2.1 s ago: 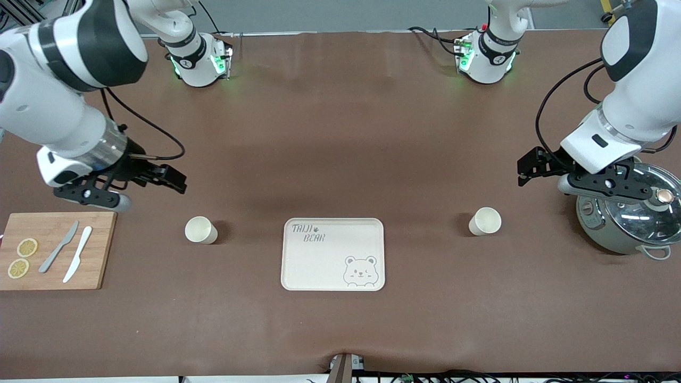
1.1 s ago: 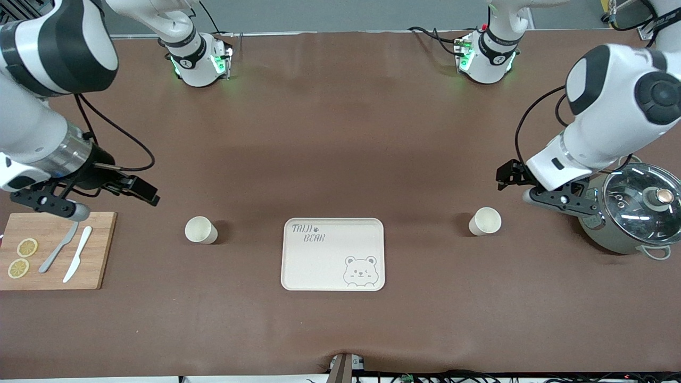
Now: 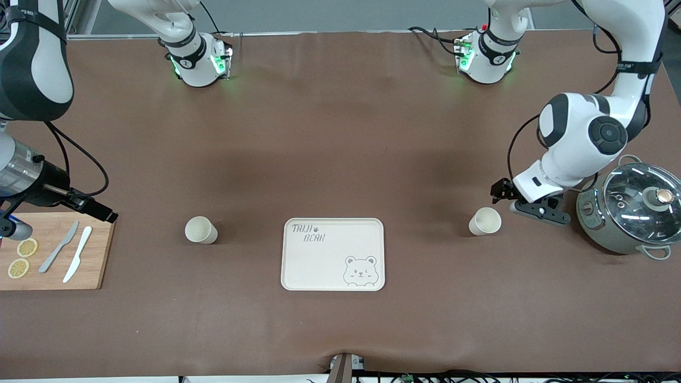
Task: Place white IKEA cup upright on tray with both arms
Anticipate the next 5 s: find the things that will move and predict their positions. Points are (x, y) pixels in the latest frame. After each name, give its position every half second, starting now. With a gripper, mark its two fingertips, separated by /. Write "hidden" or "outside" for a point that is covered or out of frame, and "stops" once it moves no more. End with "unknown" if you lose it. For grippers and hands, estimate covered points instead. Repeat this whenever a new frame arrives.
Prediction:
white cup: (485, 221) (485, 221) (485, 221) (485, 221) (485, 221) (485, 221) (485, 221) (485, 221) (485, 225) (464, 226) (424, 219)
robot's left gripper: (495, 201)/(526, 211) (488, 213)/(518, 222) (482, 221)/(512, 232) (484, 224)/(512, 234) (490, 227)/(518, 236) (485, 227)/(513, 236) (482, 226)/(510, 235) (487, 229)/(500, 233) (491, 232)/(492, 232) (475, 232)/(476, 232) (431, 224)/(432, 224)
robot's right gripper: (84, 203)/(113, 218) (81, 204)/(111, 219) (72, 205)/(102, 221) (59, 204)/(92, 219) (95, 203)/(133, 213) (114, 144)/(163, 147) (117, 116)/(170, 114) (118, 117)/(171, 116) (148, 110)/(201, 105) (136, 97)/(188, 96) (85, 114)/(140, 109)

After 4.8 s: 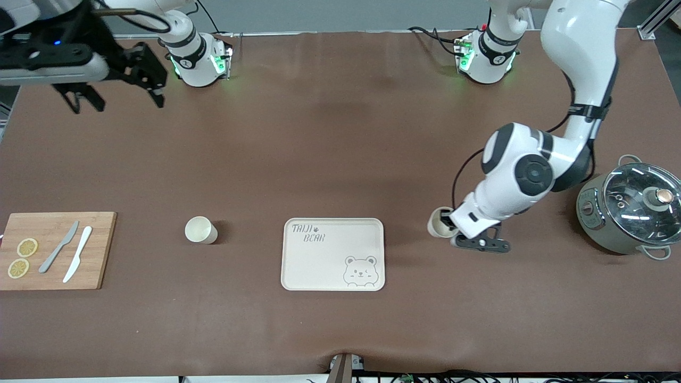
white cup: (443, 222) (397, 214) (385, 221) (374, 236) (367, 250) (360, 247) (354, 239) stops
robot's left gripper: (452, 228)/(453, 228) (406, 218)/(407, 218) (390, 220)/(391, 220) (382, 245)/(383, 245) (373, 257)/(374, 257) (365, 252)/(366, 252) (361, 242)/(362, 242) (362, 240)/(363, 240) (358, 243)/(371, 242) (372, 249)/(403, 245) (457, 268)/(493, 269)
robot's right gripper: (107, 107)/(161, 103) (85, 112)/(140, 107) (95, 110)/(150, 103) (104, 109)/(158, 102) (2, 142)/(56, 149) outside/(31, 150) outside/(16, 179) outside/(27, 168) (18, 138)/(65, 138) (1, 111)/(47, 114) (15, 114)/(60, 115)

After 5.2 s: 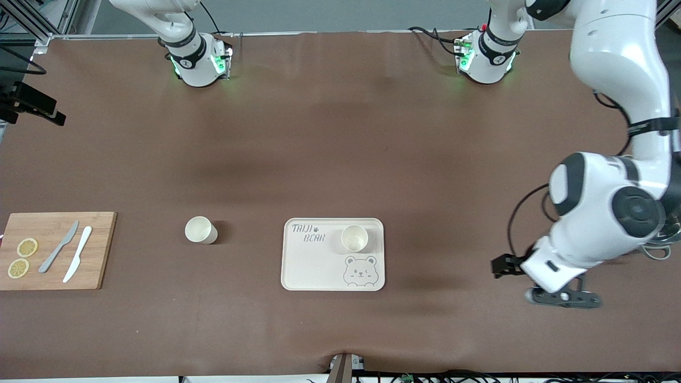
white cup: (201, 230) (201, 230) (201, 230) (201, 230) (201, 230) (201, 230) (201, 230) (201, 230) (203, 232) (225, 233) (248, 235)
robot's left gripper: (497, 275)/(534, 278) (551, 273)/(591, 278) (568, 227)/(613, 232) (568, 181)/(614, 187) (554, 155)/(599, 160) (548, 146)/(593, 153) (552, 151)/(597, 159) (543, 157)/(586, 165) (541, 157)/(584, 166) (541, 161)/(584, 169) (542, 163)/(585, 171)
robot's right gripper: (20, 119)/(64, 121) (24, 113)/(67, 114) (65, 153)/(105, 153) (121, 193)/(156, 193) (163, 216)/(194, 217) (192, 223)/(222, 224) (198, 227)/(227, 227) (207, 229)/(219, 229) (211, 231)/(212, 231) (216, 239)/(217, 239) (251, 236)/(252, 236)

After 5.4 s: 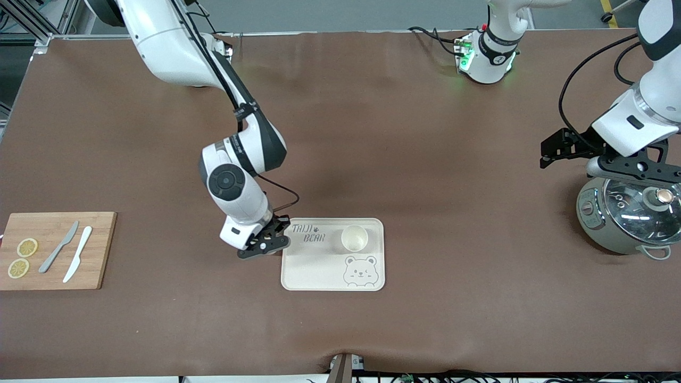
white cup: (268, 236) (287, 241) (296, 242) (299, 243) stops
robot's right gripper: (272, 236)/(273, 236) (286, 242)/(287, 242) (298, 238)/(299, 238) (305, 240)/(305, 239) (308, 239)/(312, 237) (301, 245)/(323, 231) (293, 251)/(321, 236) (222, 253)/(257, 242) (152, 232)/(190, 226) (80, 207)/(121, 205) (39, 177)/(81, 178)

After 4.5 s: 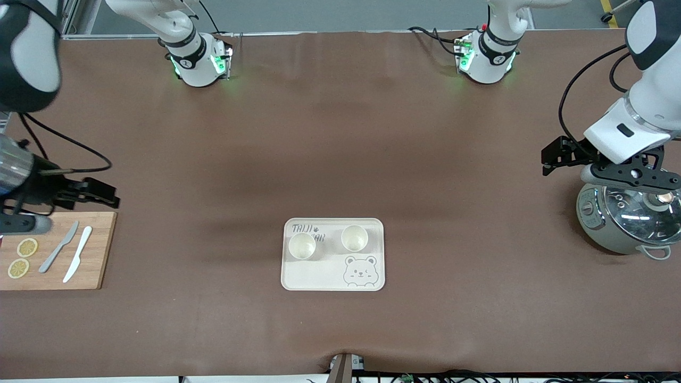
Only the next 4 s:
robot's left gripper: (546, 173)/(590, 180) (542, 172)/(587, 181) (543, 173)/(587, 181) (544, 174)/(588, 182) (541, 178)/(585, 186) (540, 178)/(584, 186) (540, 179)/(583, 187) (529, 179)/(573, 185) (531, 179)/(575, 186)
robot's right gripper: (78, 206)/(119, 204) (39, 177)/(80, 178) (40, 164)/(80, 165) (47, 165)/(86, 166) (48, 165)/(87, 166) (50, 165)/(90, 166) (49, 165)/(90, 166) (40, 164)/(84, 165) (38, 160)/(82, 161)

